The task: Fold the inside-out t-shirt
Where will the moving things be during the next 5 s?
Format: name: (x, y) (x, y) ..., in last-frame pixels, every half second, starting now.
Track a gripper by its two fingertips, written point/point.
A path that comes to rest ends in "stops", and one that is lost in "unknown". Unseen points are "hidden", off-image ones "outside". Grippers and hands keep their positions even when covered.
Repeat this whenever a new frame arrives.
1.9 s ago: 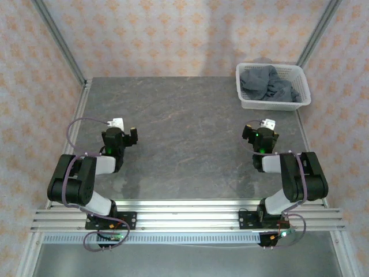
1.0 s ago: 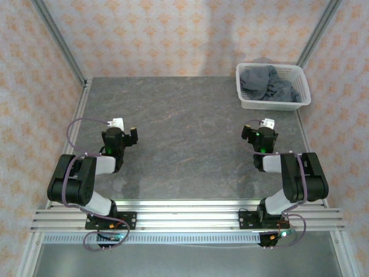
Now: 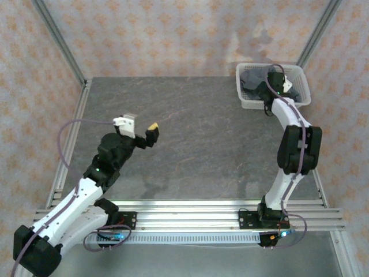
grey t-shirt: (268, 85) (268, 85) (265, 78) (224, 102) (183, 126) (175, 131) (169, 131) (163, 132) (164, 133) (161, 133) (158, 132)
robot's left gripper: (134, 118)/(155, 123) (149, 136)/(169, 144) (143, 132)/(164, 134) (139, 129)/(161, 129) (134, 134)/(154, 132) (180, 132)/(192, 131) (168, 118)/(168, 118) (114, 132)/(124, 128) (157, 135)/(171, 136) (160, 111)/(160, 111) (151, 112)/(151, 112)
robot's right gripper: (262, 90)/(277, 103) (260, 71)/(269, 78) (263, 48)/(263, 48) outside (210, 113)/(218, 118) (218, 123)/(227, 127) (222, 123)/(232, 128) (209, 125)/(218, 129) (205, 122)/(214, 126) (186, 130)/(198, 127) (180, 123)/(181, 123)

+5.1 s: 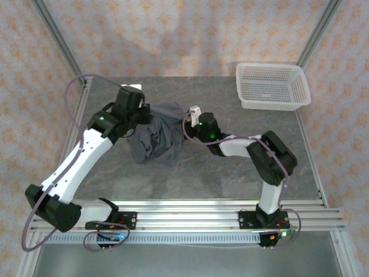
grey t-shirt: (158, 132) (176, 114) (166, 142) (159, 161) (162, 147) (164, 133) (152, 132) (163, 151) (165, 151) (166, 131) (181, 120)
robot's left gripper: (143, 109)/(143, 109) (135, 88)/(135, 88) (142, 96)/(142, 96) (120, 128)/(131, 124) (120, 151)/(129, 144) (126, 136)/(126, 136) (100, 109)/(100, 109) (112, 136)/(112, 136) (111, 132)/(111, 132) (92, 76)/(92, 76) (68, 57)/(68, 57)
robot's right gripper: (182, 122)/(182, 122) (209, 95)/(209, 95) (194, 120)/(194, 120) (179, 126)/(191, 122) (171, 136)/(176, 137) (187, 112)/(187, 112) (185, 134)/(185, 133) (190, 145)/(199, 141) (198, 157)/(198, 157) (231, 95)/(231, 95) (278, 76)/(278, 76)

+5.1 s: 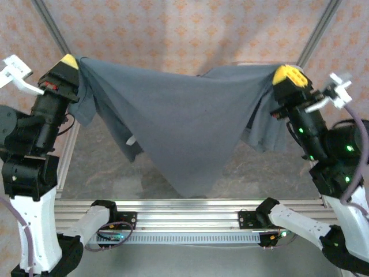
grey t-shirt: (184, 117) (185, 141) (185, 145) (184, 145) (183, 144) (182, 143) stops
robot's left gripper: (71, 55)/(71, 55) (126, 91)/(134, 85) (166, 105)/(179, 108) (184, 162)/(191, 181) (177, 181)/(176, 201) (179, 189)/(177, 208) (176, 191)/(176, 198) (177, 181)/(178, 189) (170, 181)/(171, 192) (165, 182)/(165, 196) (161, 178)/(162, 193)
robot's right gripper: (278, 66)/(278, 66) (227, 56)/(236, 57) (227, 106)/(237, 109) (211, 173)/(222, 175) (206, 176)/(218, 177) (212, 172)/(212, 172) (214, 163)/(215, 164) (211, 164)/(217, 165) stops

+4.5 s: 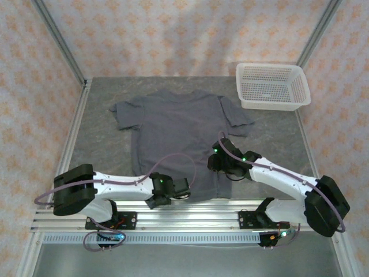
robot's left gripper: (165, 182)/(165, 196) (161, 178)/(162, 193) (159, 175)/(160, 191) (159, 179)/(160, 188) (160, 188)/(160, 194) (160, 186)/(160, 186) (160, 158)/(160, 158) (151, 147)/(151, 147) (148, 146)/(152, 149) (176, 148)/(189, 165) (171, 128)/(171, 128)
robot's right gripper: (211, 163)/(218, 164) (211, 163)/(218, 164) (211, 163)/(218, 164) (202, 162)/(211, 161) (201, 163)/(210, 161) (203, 160)/(212, 159) (188, 175)/(197, 165) (184, 173)/(194, 163) (204, 149)/(204, 149) (200, 145)/(200, 145) (211, 145)/(216, 143)

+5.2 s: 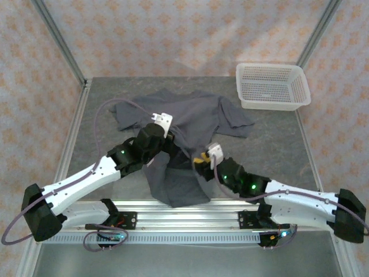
grey t-shirt: (181, 139) (182, 140) (184, 139) (189, 138) (198, 134) (205, 138) (205, 143) (204, 144) (203, 144) (200, 143) (196, 142)
robot's left gripper: (170, 129)/(170, 129) (174, 130)/(174, 130) (181, 131)/(181, 131) (197, 121)/(198, 121) (223, 134)/(223, 134) (197, 130)/(197, 130) (191, 146)/(192, 147) (202, 147)/(202, 147) (195, 126)/(196, 126) (156, 101)/(156, 101) (140, 135)/(141, 135)
robot's right gripper: (196, 159)/(202, 154) (174, 162)/(174, 162) (197, 126)/(197, 126) (186, 125)/(186, 125) (181, 121)/(181, 121) (188, 131)/(188, 131) (202, 125)/(203, 125) (195, 136)/(209, 131) (198, 135)/(198, 135) (190, 150)/(190, 150) (199, 125)/(199, 125)

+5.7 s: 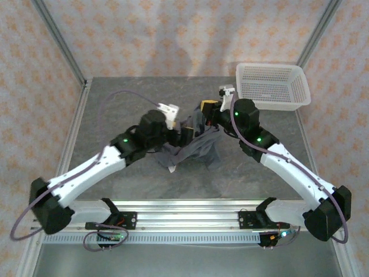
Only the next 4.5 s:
grey t-shirt: (191, 140) (190, 133) (235, 110) (214, 146) (208, 153) (208, 153) (212, 152) (199, 148) stops
robot's left gripper: (175, 123)/(191, 129) (174, 135)/(186, 134) (136, 135)/(156, 129) (137, 122)/(159, 118) (185, 146)/(200, 148) (202, 144)/(202, 144) (202, 132)/(202, 132) (177, 121)/(178, 120) (174, 123)/(174, 123) (173, 120)/(173, 120)
robot's right gripper: (203, 102)/(203, 102) (217, 87)/(217, 87) (235, 50)/(235, 50) (178, 157)/(186, 155) (220, 135)/(232, 139) (221, 140)/(234, 142) (208, 150)/(222, 146) (204, 146)/(204, 146) (196, 148)/(205, 143) (184, 138)/(190, 136)

